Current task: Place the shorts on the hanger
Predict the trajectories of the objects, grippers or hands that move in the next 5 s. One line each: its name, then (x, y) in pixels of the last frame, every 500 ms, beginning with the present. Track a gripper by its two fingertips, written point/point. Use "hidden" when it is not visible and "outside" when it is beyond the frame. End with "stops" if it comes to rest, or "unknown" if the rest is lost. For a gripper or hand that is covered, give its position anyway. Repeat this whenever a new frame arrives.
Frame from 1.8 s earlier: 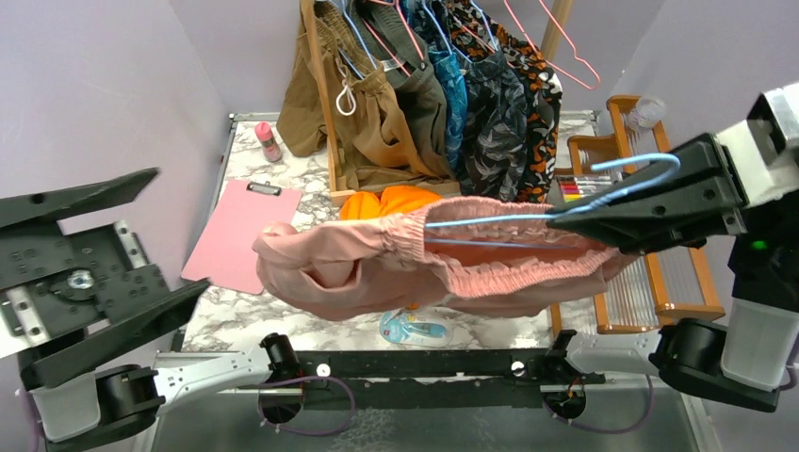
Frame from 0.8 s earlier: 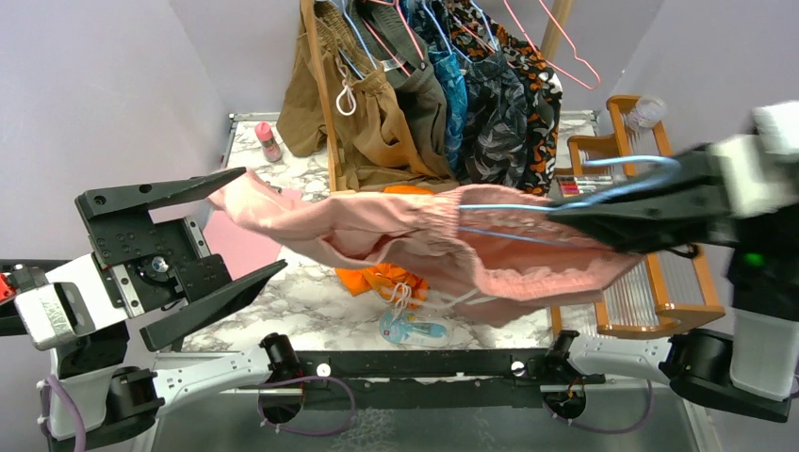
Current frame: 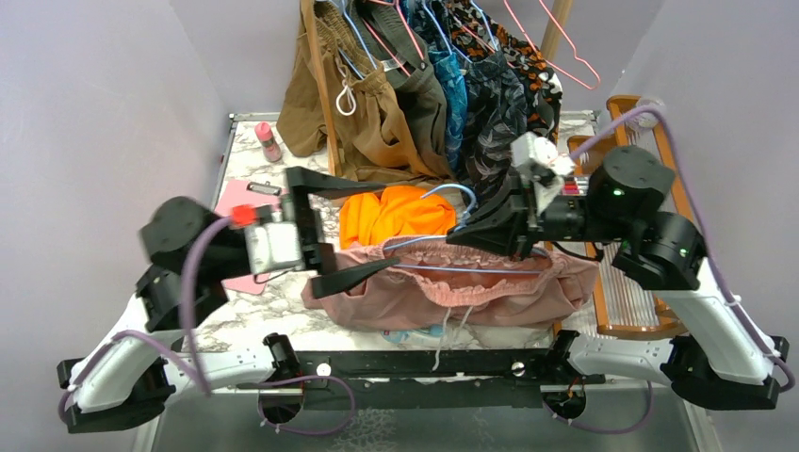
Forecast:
pink drawstring shorts: (452, 286) (452, 296) (447, 298) (444, 299) (443, 300) (443, 300) (443, 300) (443, 300) (448, 293) stops
light blue wire hanger: (459, 243) (456, 253) (453, 257) (451, 258) (448, 259) (448, 260) (448, 260) (448, 261) (467, 248) (471, 239) (466, 238)
robot's left gripper: (389, 187)/(402, 254) (422, 219)/(427, 268) (432, 243)/(434, 260) (430, 255)/(430, 256) (428, 257)/(428, 257) (428, 259)/(428, 259) (427, 258)/(427, 259) (427, 258)/(427, 258) (357, 190)/(386, 241) (325, 166)/(370, 194) (316, 99)/(362, 99)
robot's right gripper: (446, 233)/(446, 233) (438, 245)/(438, 245) (440, 250)/(440, 250) (438, 260)/(439, 243) (446, 256)/(451, 231) (434, 249)/(437, 232) (434, 247)/(436, 236) (434, 245)/(434, 245) (449, 232)/(449, 232) (465, 216)/(465, 216) (454, 220)/(454, 219)

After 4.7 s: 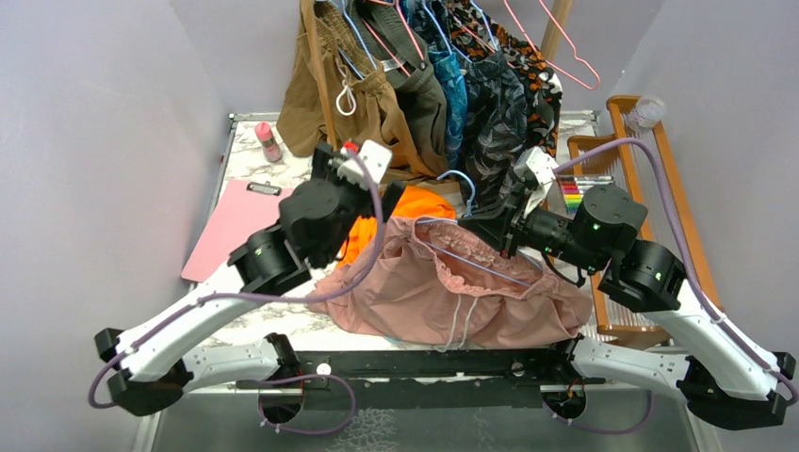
light blue wire hanger: (469, 237) (464, 239) (461, 242) (470, 249) (472, 253) stops
olive green shorts: (409, 85) (409, 85) (409, 85) (410, 85) (412, 85) (423, 83) (420, 82) (417, 82) (417, 82) (419, 82) (428, 82)
robot's left gripper: (345, 153)/(390, 176) (317, 71)/(357, 65) (333, 49)/(365, 42) (351, 53)/(380, 47) (378, 48)/(396, 47) (399, 47)/(409, 47) (374, 51)/(404, 50) (341, 30)/(374, 23) (358, 32)/(380, 27) (380, 26)/(387, 25) (405, 28)/(408, 28)
robot's right gripper: (460, 218)/(460, 218) (450, 220)/(450, 219) (450, 223)/(450, 223) (456, 233)/(457, 233) (459, 239)/(459, 239) stops

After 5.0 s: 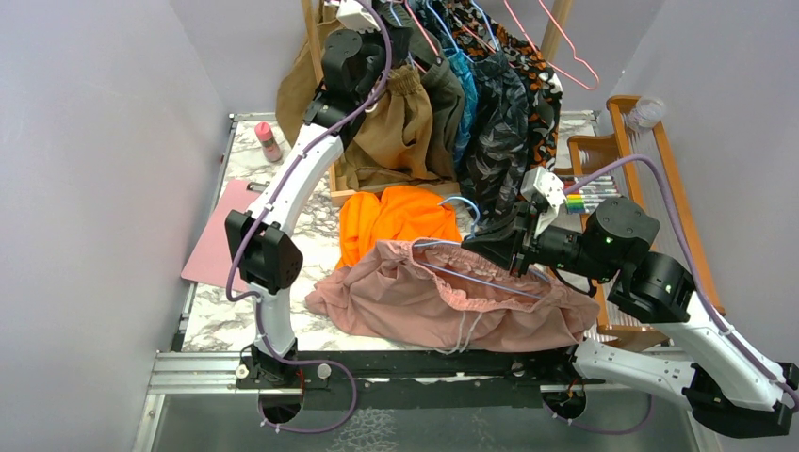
pink drawstring shorts: (451, 297) (451, 297) (451, 297) (451, 297) (451, 297) (451, 297) (451, 283) (455, 206) (434, 225) (423, 228) (430, 248)
light blue wire hanger: (476, 252) (476, 252) (475, 252) (473, 252) (472, 252) (473, 251) (474, 236) (539, 151) (439, 136) (400, 129) (424, 166)
robot's left gripper: (405, 28)/(408, 28) (416, 29)/(418, 29) (430, 31)/(431, 30) (429, 33)/(430, 33) (415, 31)/(416, 31) (408, 44)/(415, 41) (363, 54)/(396, 50) (197, 87)/(245, 85) (227, 153)/(273, 144) (235, 166)/(284, 161) (331, 137)/(369, 178)
robot's right gripper: (462, 240)/(462, 240) (463, 240)/(463, 240) (462, 240)/(462, 239) (459, 239)/(459, 239) (458, 239)/(458, 239) (459, 238)/(460, 237) (462, 217)/(462, 217) (537, 121)/(537, 121) (418, 115)/(418, 114) (385, 103)/(386, 103) (413, 149)/(413, 149)

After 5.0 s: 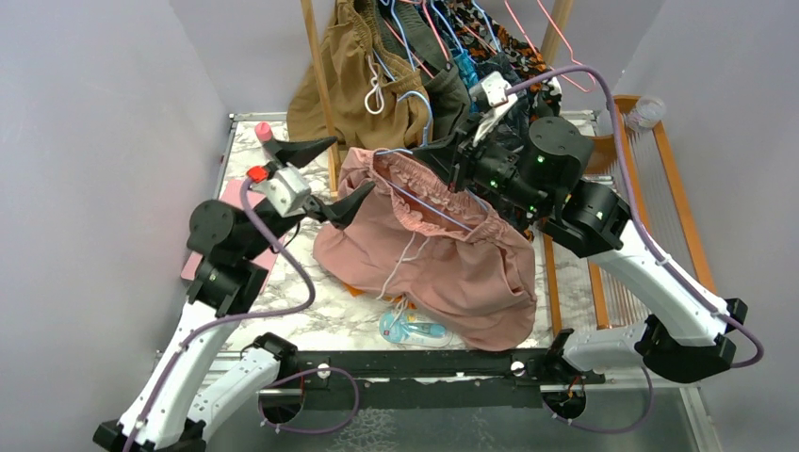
light blue wire hanger: (426, 169) (426, 172) (423, 174) (422, 174) (417, 181) stops
robot's left gripper: (340, 136)/(375, 178) (391, 122)/(414, 163) (402, 133)/(413, 156) (410, 149)/(410, 150) (399, 155)/(400, 156) stops
robot's right gripper: (415, 150)/(415, 149) (415, 152)/(415, 152) (411, 154)/(411, 154) (409, 156)/(412, 155) (432, 168)/(452, 151) (438, 207)/(453, 189) (442, 198)/(443, 197) (438, 203)/(445, 193) (431, 186)/(442, 174) (426, 182)/(430, 178) (427, 180)/(427, 180)

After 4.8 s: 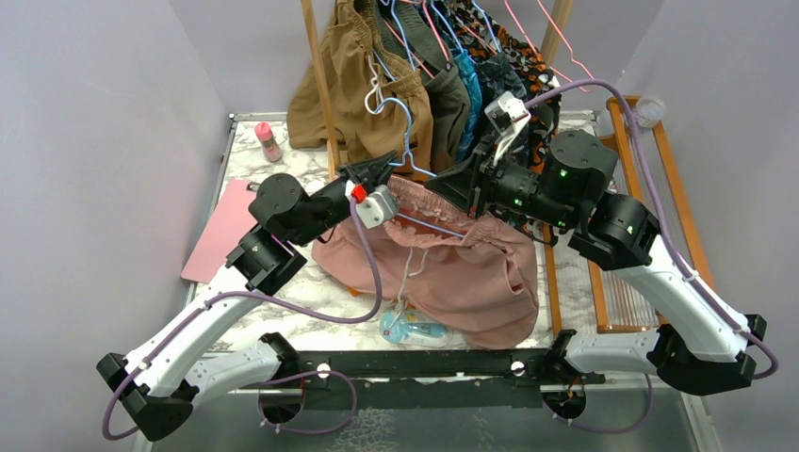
pink drawstring shorts: (431, 260) (431, 258) (438, 225) (443, 182) (408, 167) (407, 156) (418, 147) (425, 151) (444, 152) (447, 152) (434, 154)
light blue wire hanger: (413, 181) (416, 180) (443, 127) (434, 94) (400, 80) (431, 44) (442, 37) (464, 41) (487, 48) (474, 55) (447, 60)
robot's left gripper: (399, 153)/(399, 154) (386, 137)/(405, 166) (298, 137)/(349, 171) (248, 157)/(305, 172) (231, 177)/(287, 181) (235, 183)/(289, 186) (255, 194)/(305, 199) (245, 212)/(294, 211) (250, 219)/(296, 218) stops
robot's right gripper: (427, 181)/(427, 180) (428, 180)/(428, 180) (456, 135)/(456, 135) (485, 65)/(485, 65) (422, 72)/(422, 72) (443, 41)/(443, 41) (464, 35)/(464, 35) (490, 30)/(491, 30) (512, 46)/(512, 46) (507, 49)/(507, 49) (453, 53)/(453, 53)

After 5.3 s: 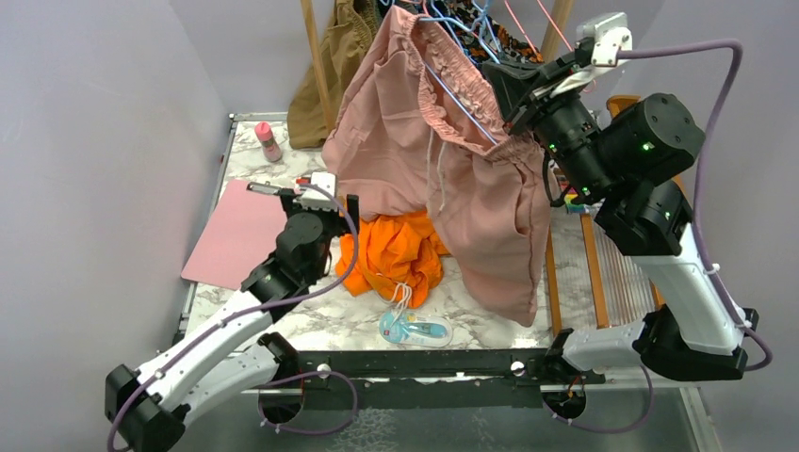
pink drawstring shorts: (442, 157) (456, 172) (452, 175) (444, 172) (439, 165) (432, 153) (420, 149) (411, 149) (406, 153) (402, 156) (399, 155)
light blue wire hanger: (471, 65) (483, 82) (458, 88) (446, 81) (447, 71) (438, 62) (421, 58) (404, 59) (393, 55) (384, 49) (380, 44)
robot's left gripper: (308, 193)/(349, 197) (347, 165)/(358, 163) (369, 138)/(373, 137) (367, 103)/(371, 102) (378, 103)/(382, 102) (367, 111)/(373, 108) (343, 114)/(362, 109) (323, 143)/(349, 135) (286, 188)/(319, 175) (278, 222)/(313, 211) (278, 222)/(313, 210)
robot's right gripper: (488, 61)/(488, 61) (501, 82)/(501, 82) (471, 91)/(471, 91) (465, 71)/(465, 71) (467, 79)/(467, 79) (441, 90)/(441, 90) (429, 68)/(429, 68) (413, 70)/(413, 70) (402, 53)/(402, 53) (386, 61)/(386, 61) (386, 33)/(386, 33)

